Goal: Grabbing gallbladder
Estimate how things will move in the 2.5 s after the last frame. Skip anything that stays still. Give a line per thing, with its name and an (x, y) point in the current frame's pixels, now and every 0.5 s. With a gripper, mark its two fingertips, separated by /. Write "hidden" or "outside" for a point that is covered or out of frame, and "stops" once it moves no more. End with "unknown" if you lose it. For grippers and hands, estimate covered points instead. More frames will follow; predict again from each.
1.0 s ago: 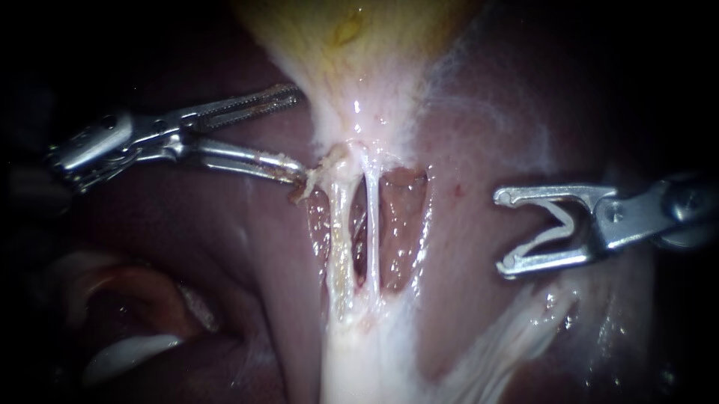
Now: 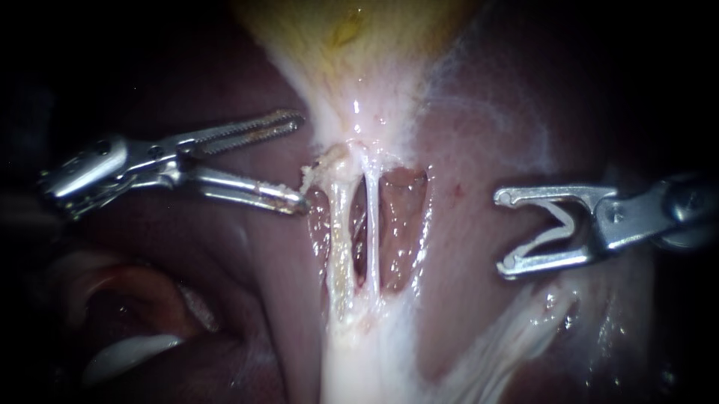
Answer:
left gripper: (302, 120)/(306, 206) (315, 131)/(321, 218) (329, 143)/(335, 221) (333, 151)/(334, 195) (328, 166)/(328, 178) (321, 172)/(321, 182)

